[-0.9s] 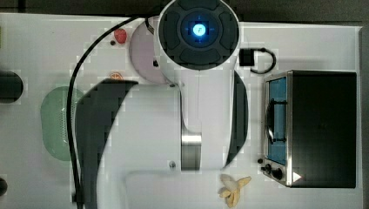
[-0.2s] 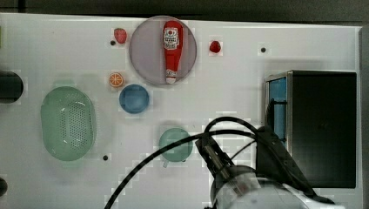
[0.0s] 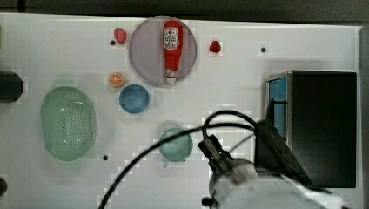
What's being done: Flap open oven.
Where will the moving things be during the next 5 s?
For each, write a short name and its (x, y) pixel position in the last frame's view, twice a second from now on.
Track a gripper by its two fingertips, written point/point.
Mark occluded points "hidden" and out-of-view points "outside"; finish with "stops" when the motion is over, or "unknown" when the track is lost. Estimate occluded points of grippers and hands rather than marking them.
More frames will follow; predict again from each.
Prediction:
blue oven door with black handle: (277, 118) (277, 118) (277, 118) (277, 118) (277, 118) (277, 118) (277, 118) (274, 118) (262, 119) (251, 119) (246, 119)
gripper: (231, 178)/(212, 149) (222, 165)/(214, 153) (266, 156)/(255, 147) (299, 146)/(287, 142) (305, 130)/(294, 128) (296, 121)/(285, 120) (288, 123)/(278, 123) (286, 123)/(277, 123) (262, 122)/(253, 123) (237, 121)/(229, 122) (224, 123)/(217, 124)

